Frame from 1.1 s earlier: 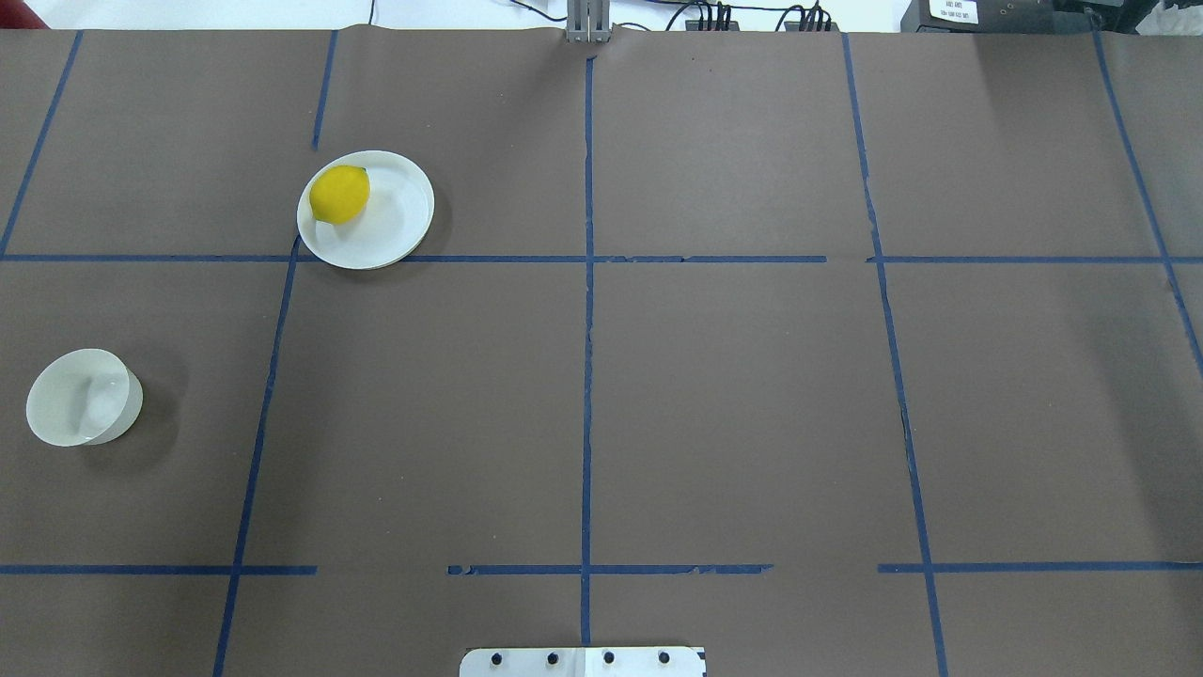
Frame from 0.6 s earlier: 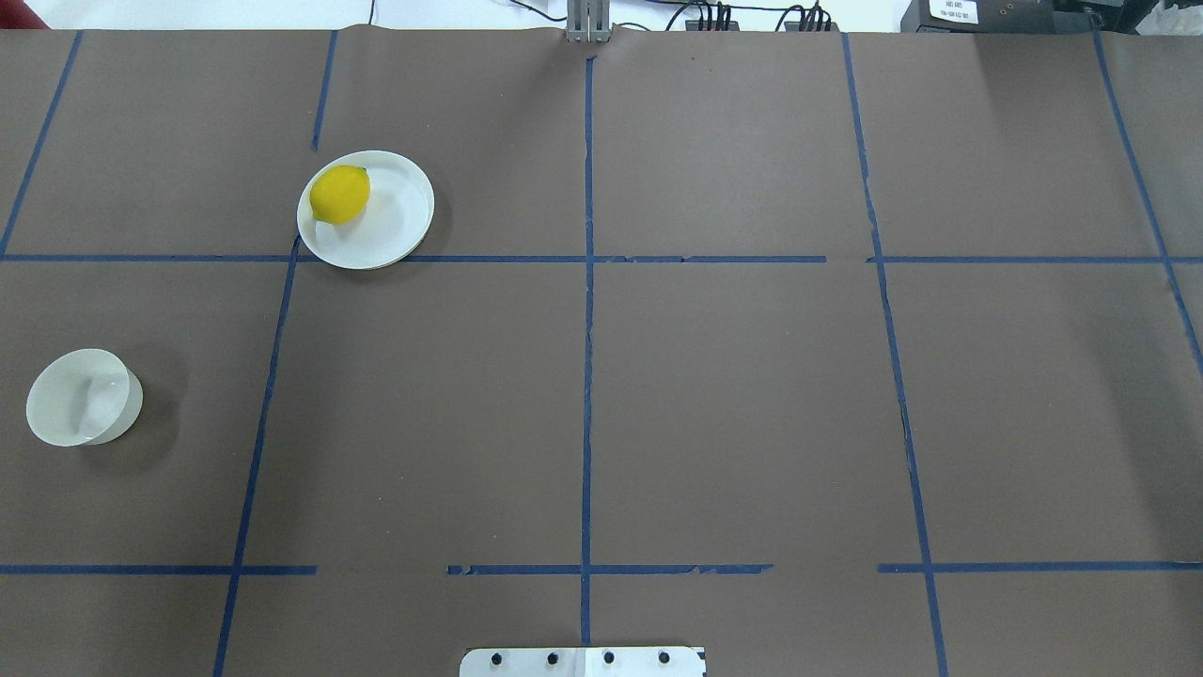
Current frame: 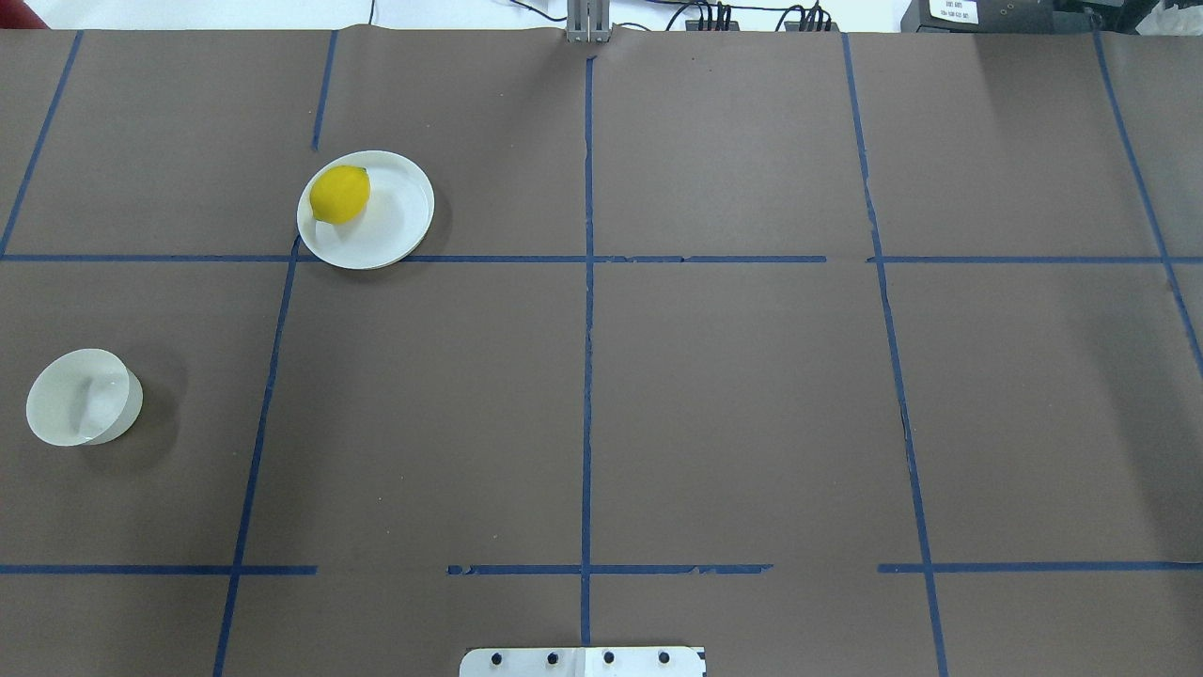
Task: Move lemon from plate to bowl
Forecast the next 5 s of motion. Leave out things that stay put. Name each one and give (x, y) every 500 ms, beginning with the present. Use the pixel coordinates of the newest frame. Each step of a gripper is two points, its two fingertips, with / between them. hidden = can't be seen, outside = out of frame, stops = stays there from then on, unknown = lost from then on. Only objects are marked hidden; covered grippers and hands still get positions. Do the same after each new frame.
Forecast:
yellow lemon: (340, 194) (340, 194) (340, 194) (340, 194) (340, 194) (340, 194) (340, 194) (305, 164) (219, 163) (102, 224) (45, 318)
black robot gripper: outside (24, 145)/(4, 132) (216, 142)/(188, 122) (311, 155)/(278, 133) (354, 175)/(318, 154) (370, 196)/(328, 171) (369, 202)/(326, 176) (337, 167)/(279, 154) (256, 157)/(184, 157) (144, 214)/(63, 217) (87, 306)/(11, 309)

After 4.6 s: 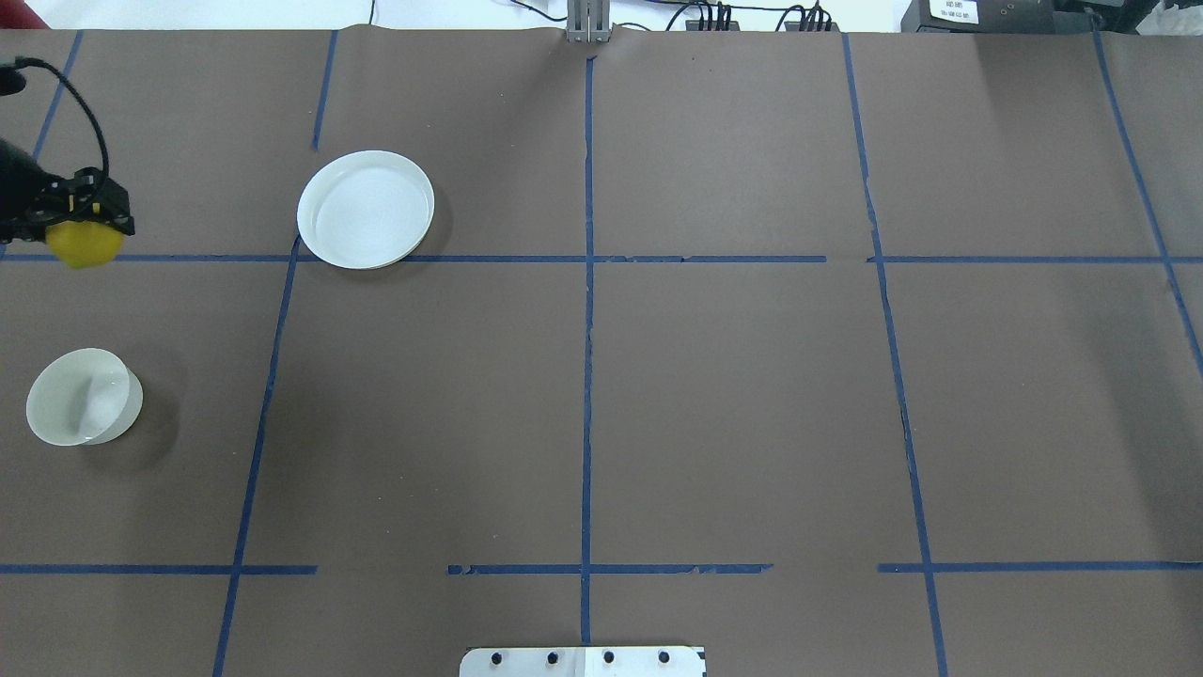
yellow lemon: (85, 239) (39, 331) (50, 367) (70, 395) (80, 402) stops
black robot gripper: (128, 229)/(45, 231) (80, 318)/(6, 322) (89, 354)/(16, 359) (107, 380)/(35, 387) (76, 373)/(26, 380) (17, 346)/(0, 352) outside outside outside outside outside

